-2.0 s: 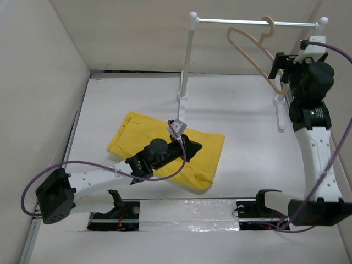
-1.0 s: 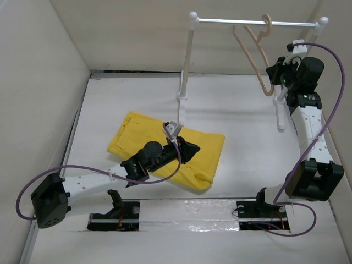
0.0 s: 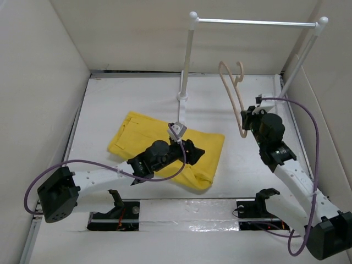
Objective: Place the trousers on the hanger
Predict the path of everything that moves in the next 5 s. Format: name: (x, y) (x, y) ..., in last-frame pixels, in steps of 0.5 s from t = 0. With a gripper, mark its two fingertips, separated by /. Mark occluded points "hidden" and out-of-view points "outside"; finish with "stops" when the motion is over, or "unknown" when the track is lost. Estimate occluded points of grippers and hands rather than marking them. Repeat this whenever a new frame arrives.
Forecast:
beige plastic hanger: (234, 98) (233, 126) (231, 129) (231, 129) (228, 130) (223, 145) (220, 149) (218, 152) (211, 150) (197, 146) (188, 143)
yellow trousers: (167, 150) (167, 150) (167, 150) (167, 150) (167, 150) (167, 150) (167, 150) (167, 150) (174, 148) (190, 146) (201, 145)
robot's left gripper: (194, 144)/(204, 150) (217, 125)/(229, 130) (230, 114)/(244, 118) (232, 112)/(236, 113) (222, 116)/(224, 117) (212, 132)/(214, 133) (205, 142)/(207, 142) (202, 142)/(204, 143) (197, 142)/(199, 142) (184, 141)/(186, 141) (175, 137)/(177, 137)
robot's right gripper: (244, 111)/(244, 111) (237, 141)/(237, 141) (234, 141)/(234, 141) (235, 141)/(235, 141) (231, 142)/(243, 142) (231, 146)/(231, 146) (213, 158)/(222, 157) (213, 159)/(214, 159) (225, 145)/(225, 145) (242, 138)/(242, 138) (250, 137)/(250, 137)

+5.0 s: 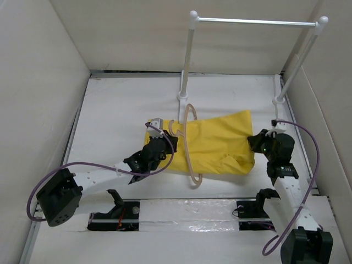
beige plastic hanger: (188, 143) (191, 143) (195, 140) (199, 138) (202, 130) (208, 115) (218, 95) (239, 69) (245, 57) (248, 54) (241, 55)
yellow trousers: (201, 144) (199, 150) (200, 151) (201, 152) (201, 150) (203, 137) (211, 116) (235, 93) (232, 83) (244, 80) (232, 79)
robot's left gripper: (175, 137)/(177, 137) (185, 135)/(187, 135) (189, 130)/(191, 131) (194, 128)/(196, 128) (207, 116)/(210, 117) (197, 90)/(215, 95) (176, 103)/(192, 106) (169, 120)/(183, 123) (166, 122)/(180, 126) (167, 123)/(181, 126) (168, 124)/(183, 127)
robot's right gripper: (250, 137)/(250, 137) (242, 134)/(252, 135) (198, 145)/(206, 141) (188, 146)/(192, 145) (195, 135)/(197, 135) (204, 120)/(205, 121) (215, 92)/(216, 93) (236, 63)/(237, 65) (241, 56)/(242, 57) (243, 53)/(243, 54) (241, 49)/(244, 57)

